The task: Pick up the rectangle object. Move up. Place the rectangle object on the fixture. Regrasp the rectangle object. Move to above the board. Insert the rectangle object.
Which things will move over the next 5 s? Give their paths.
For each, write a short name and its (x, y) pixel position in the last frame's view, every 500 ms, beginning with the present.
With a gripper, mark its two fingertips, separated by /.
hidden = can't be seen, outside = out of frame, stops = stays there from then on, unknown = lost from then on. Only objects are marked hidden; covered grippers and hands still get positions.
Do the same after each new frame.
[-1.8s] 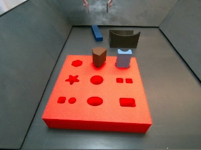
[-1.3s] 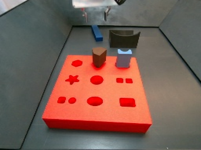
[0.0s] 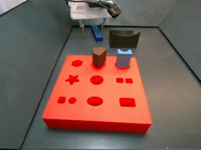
dark blue rectangular block: (97, 33) (97, 33) (97, 33) (97, 33) (93, 34) (93, 32) (93, 30) (93, 24) (93, 17) (93, 9) (97, 5)
gripper: (101, 31)/(85, 33) (100, 33)/(85, 34) (100, 32)/(85, 34) (99, 33)/(85, 34) (95, 33)/(89, 33) (94, 33)/(88, 33) (95, 29)/(88, 30) (95, 23)/(88, 24) (96, 16)/(88, 17) (96, 9)/(88, 10) outside/(87, 0)

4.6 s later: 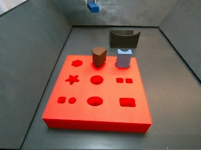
dark blue rectangular block: (93, 7) (98, 4) (102, 1) (111, 0) (121, 1) (128, 0) (130, 0) (129, 4) (128, 13) (128, 27) (126, 32)
gripper: (95, 7)/(88, 8) outside outside outside outside (132, 3)/(122, 4) (133, 4)/(123, 4) (133, 6)/(123, 6) (130, 23)/(122, 23) (129, 36)/(121, 36) (136, 31)/(117, 31)

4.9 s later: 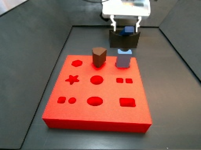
gripper: (136, 33)/(117, 33) (139, 20)/(119, 20) (145, 6)/(122, 4) outside outside outside outside outside outside (140, 15)/(118, 15) (137, 29)/(118, 30)

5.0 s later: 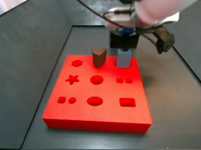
dark blue rectangular block: (126, 32) (127, 28) (133, 11) (138, 0) hidden hidden hidden (97, 0) (101, 0) (115, 16) (125, 39)
gripper: (137, 29)/(118, 30) (134, 27)/(125, 27) (140, 10)/(130, 10) outside outside outside outside outside outside outside (135, 36)/(112, 36)

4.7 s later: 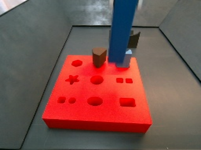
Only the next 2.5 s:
dark blue rectangular block: (122, 27) (127, 47) (131, 67) (141, 74) (133, 75) (129, 87)
gripper: (137, 8)/(113, 7) (139, 50)/(117, 50) (143, 58)/(121, 58) (154, 64)/(133, 64) (144, 65)/(123, 65) (141, 76)/(122, 76)

